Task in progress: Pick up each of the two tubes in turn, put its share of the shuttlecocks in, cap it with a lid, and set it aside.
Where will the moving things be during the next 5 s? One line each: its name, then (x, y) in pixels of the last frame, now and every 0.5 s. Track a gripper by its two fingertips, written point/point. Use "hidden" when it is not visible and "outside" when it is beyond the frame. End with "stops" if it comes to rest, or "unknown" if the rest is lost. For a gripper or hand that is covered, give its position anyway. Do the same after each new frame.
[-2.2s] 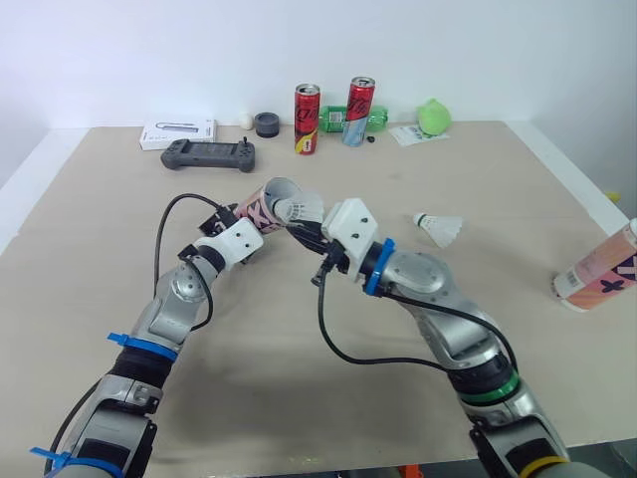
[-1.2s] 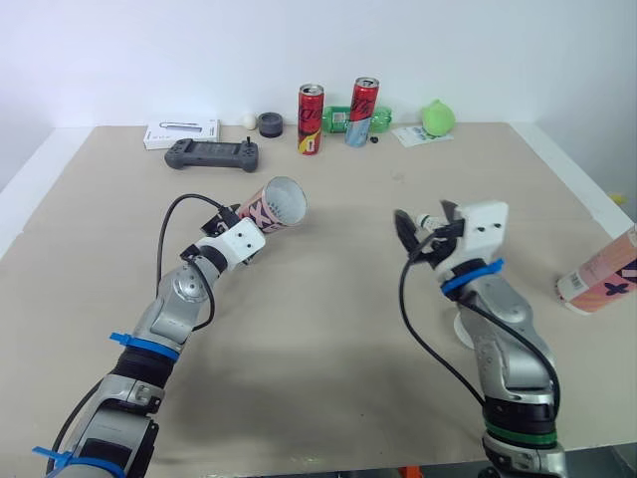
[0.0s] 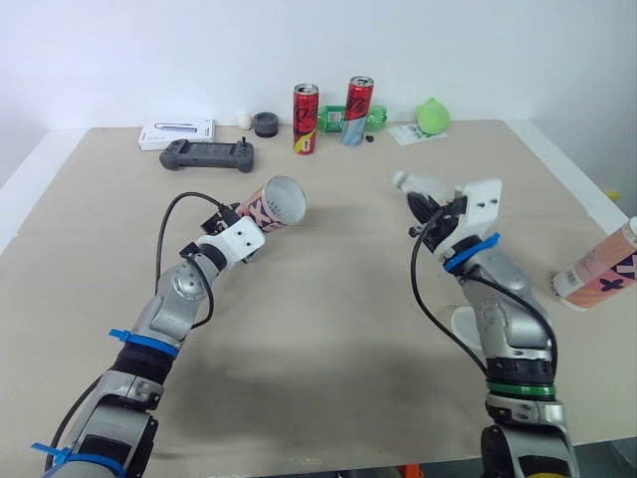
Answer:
pink shuttlecock tube: (262, 212) (262, 212) (263, 211) (265, 209) (265, 209) (268, 207) (287, 228) (305, 256) (311, 265) stops
white shuttlecock: (420, 187) (341, 192) (289, 197) (286, 200) hidden (290, 195) (291, 206) (302, 229) (310, 241) stops
round translucent white lid: (477, 328) hidden (477, 328) (477, 328) hidden (477, 328) (477, 328) (477, 328) (474, 326) (442, 282) (369, 218)
left gripper: (239, 204)/(265, 236) (239, 204)/(265, 236) (239, 203)/(265, 236) (242, 202)/(268, 235) (242, 203)/(268, 236) (246, 203)/(272, 234) (279, 235)/(306, 261) (304, 269)/(328, 294) (308, 277)/(329, 303) stops
right gripper: (408, 194)/(415, 192) (328, 206)/(338, 195) (283, 196)/(297, 168) (280, 192)/(288, 173) (267, 205)/(269, 200) (278, 205)/(279, 200) (367, 248)/(374, 220) (446, 301)/(460, 265) (465, 316)/(474, 296) (437, 268)/(440, 263) (363, 198)/(365, 193)

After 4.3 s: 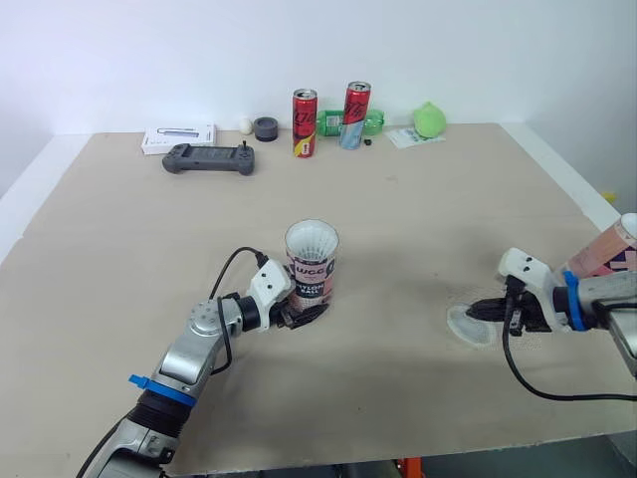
round translucent white lid: (472, 325) (398, 218) (324, 219) (320, 228) (317, 232) (318, 233) (318, 234) (317, 234) (316, 235) stops
right gripper: (465, 314)/(469, 308) (394, 199)/(397, 195) (316, 197)/(317, 189) (311, 212)/(312, 205) (306, 219)/(307, 211) (307, 221)/(308, 213) (312, 234)/(306, 192) (300, 213)/(296, 181) (295, 212)/(293, 194) (298, 230)/(298, 220) (299, 250)/(304, 242)

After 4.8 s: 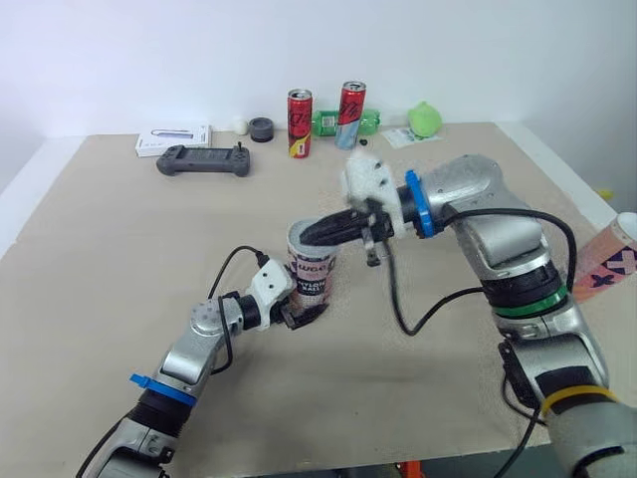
pink shuttlecock tube: (313, 266) (314, 266) (315, 267) (317, 267) (382, 236) (438, 222) (478, 234) (518, 245) (533, 257) (530, 267) (521, 268)
round translucent white lid: (314, 238) (315, 238) (317, 239) (318, 239) (393, 206) (456, 191) (502, 204) (548, 216) (565, 228) (562, 238) (552, 239)
left gripper: (308, 278)/(328, 304) (302, 283)/(321, 312) (297, 288)/(314, 320) (292, 293)/(307, 329) (288, 266)/(307, 301) (290, 249)/(311, 283) (300, 246)/(322, 281) (310, 244)/(333, 279) stops
right gripper: (300, 241)/(301, 236) (298, 264)/(310, 251) (296, 287)/(319, 265) (295, 311)/(328, 280) (348, 272)/(385, 253) (394, 252)/(433, 241) (429, 261)/(468, 252) (465, 269)/(503, 263) (477, 281)/(516, 274) (475, 295)/(514, 285) (470, 296)/(509, 286)

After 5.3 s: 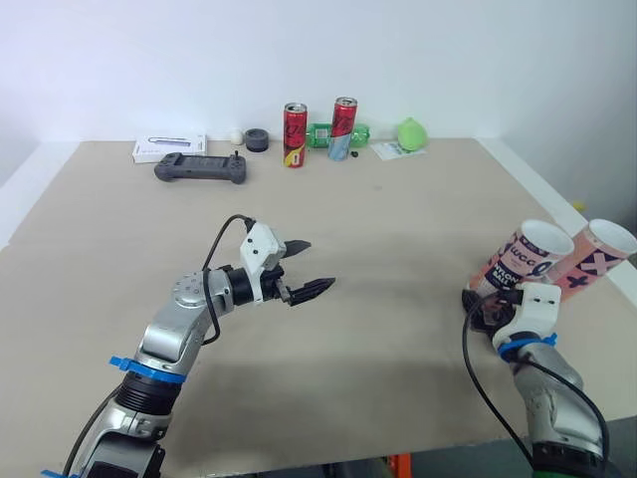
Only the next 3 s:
pink shuttlecock tube: (516, 265) (514, 243) (522, 250) (528, 259) (531, 270) (524, 280) (524, 283)
round translucent white lid: (547, 237) (540, 206) (553, 216) (561, 230) (563, 242) (556, 253) (555, 256)
left gripper: (312, 244)/(336, 279) (312, 244)/(336, 279) (312, 244)/(336, 279) (312, 245)/(336, 279) (312, 246)/(336, 280) (313, 246)/(336, 281) (299, 248)/(323, 281)
right gripper: (464, 291)/(504, 283) (467, 272)/(506, 264) (471, 279)/(511, 271) (473, 288)/(513, 280) (474, 299)/(514, 290) (471, 312)/(510, 300) (460, 344)/(498, 330)

